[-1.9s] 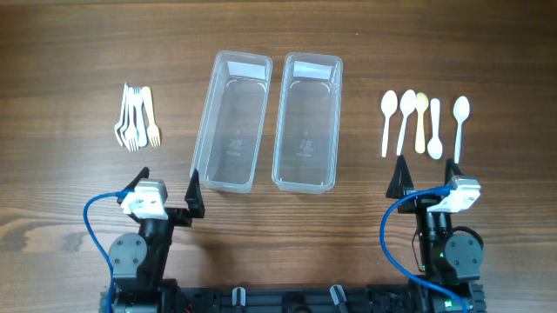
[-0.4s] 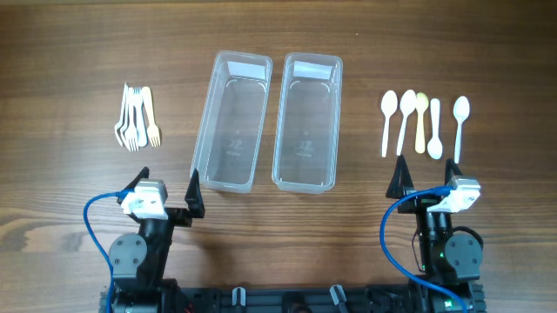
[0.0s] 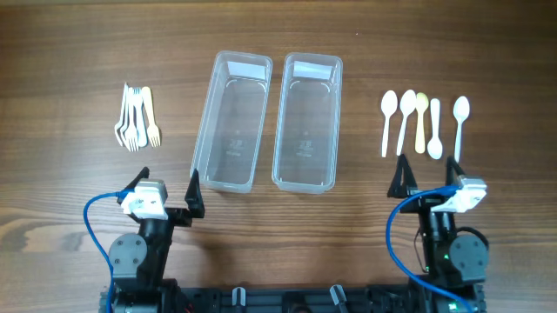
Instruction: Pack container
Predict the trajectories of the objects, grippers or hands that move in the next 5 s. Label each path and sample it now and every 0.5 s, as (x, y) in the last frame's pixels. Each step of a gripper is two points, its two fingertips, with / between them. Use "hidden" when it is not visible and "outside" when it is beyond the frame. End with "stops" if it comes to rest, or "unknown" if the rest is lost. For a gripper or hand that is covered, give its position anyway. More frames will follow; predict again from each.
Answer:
white plastic spoon: (387, 123) (387, 123) (387, 123) (387, 123) (387, 123) (387, 123) (387, 123) (387, 123) (397, 112) (408, 99) (345, 105)
robot's right gripper: (405, 154)/(449, 156) (421, 94)/(477, 96) (386, 101)/(431, 100) (370, 120)/(410, 120) (371, 120)/(398, 121) (379, 111)/(397, 113) (379, 112)/(393, 113) (376, 120)/(390, 122) (386, 122)/(386, 122) (404, 92)/(405, 92) (341, 99)/(341, 99)

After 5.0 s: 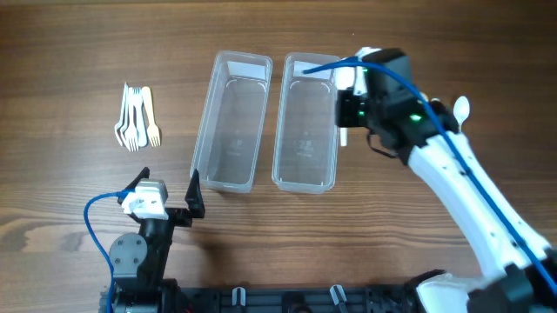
white plastic spoon: (345, 105) (324, 115) (316, 123) (309, 132) stops
robot's right gripper: (341, 99)/(341, 99) (320, 111)/(321, 111) (312, 107)/(334, 105) (416, 98)/(448, 104) (406, 121)/(427, 125) (403, 118)/(418, 122) (401, 114)/(416, 117) (397, 122)/(414, 125) (397, 116)/(414, 118) (396, 117)/(411, 118) (400, 119)/(401, 119)

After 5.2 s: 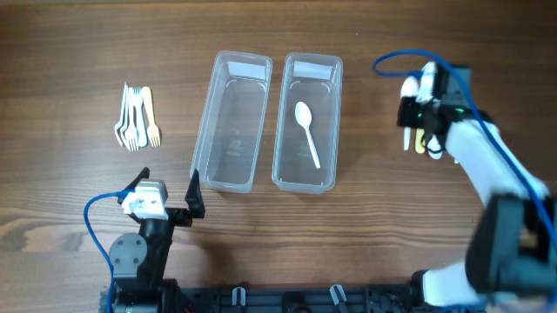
white plastic spoon: (408, 112) (367, 106) (325, 121) (290, 144) stops
robot's right gripper: (408, 106)/(409, 106) (377, 93)/(377, 93) (312, 121)/(313, 121) (322, 106)/(353, 104) (418, 103)/(471, 106) (420, 123)/(463, 131) (413, 125)/(450, 134) (420, 121)/(437, 124) (418, 123)/(429, 126) (413, 123)/(425, 125) (419, 126)/(419, 126)

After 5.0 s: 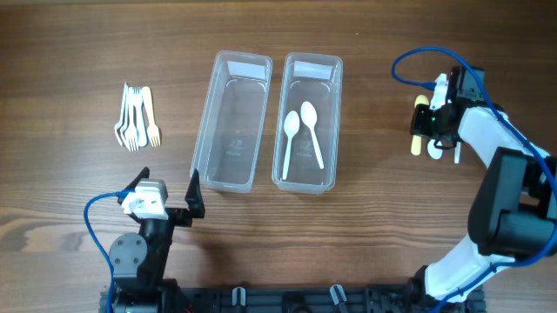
pale yellow plastic spoon: (419, 125) (419, 125) (419, 125) (419, 125) (419, 125) (421, 124) (423, 128) (425, 134) stops
robot's right gripper: (419, 125)/(419, 125) (423, 103)/(442, 107) (409, 113)/(428, 118) (406, 114)/(425, 118) (408, 130)/(421, 134) (416, 140)/(418, 141) (419, 139)/(420, 139) (425, 136)/(426, 136) (410, 160)/(422, 165) (411, 154)/(423, 159) (415, 150)/(424, 154)

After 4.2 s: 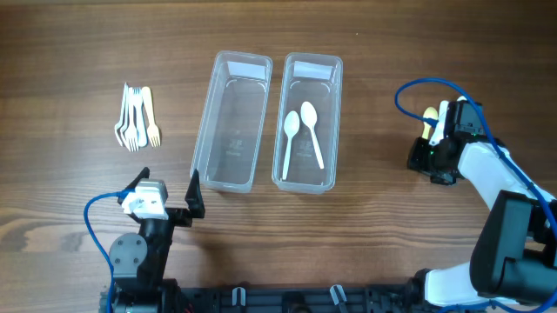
pale yellow plastic spoon: (426, 136) (425, 136) (424, 135) (424, 134) (424, 134) (424, 134) (425, 140) (421, 134) (421, 122) (398, 117) (340, 119)
robot's right gripper: (410, 159)/(422, 164) (413, 154)/(426, 160) (421, 145)/(421, 146) (420, 147)/(421, 148) (420, 147)/(421, 147) (420, 147)/(421, 147) (414, 150)/(423, 154) (416, 146)/(417, 147) (413, 146)/(414, 147) (393, 129)/(394, 129) (324, 135)/(325, 135)

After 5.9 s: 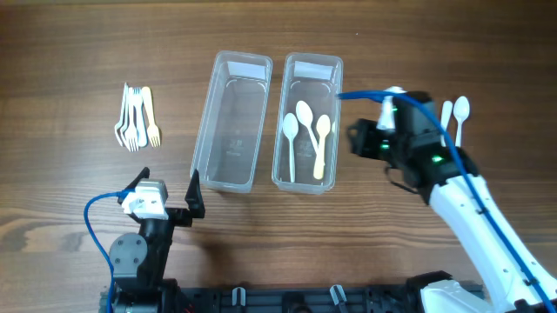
white wide-handled plastic spoon: (441, 130) hidden (441, 130) (441, 130) (441, 130) (441, 130) (441, 131) (424, 120) (388, 105) (359, 113) (330, 122)
robot's right gripper: (354, 130)/(374, 134) (432, 141)/(448, 148) (431, 140)/(445, 147) (437, 130)/(451, 136) (432, 135)/(446, 141) (434, 131)/(444, 136) (437, 133)/(439, 134) (442, 113)/(444, 114) (358, 105)/(360, 105) (314, 115)/(316, 114) (294, 110)/(311, 107)

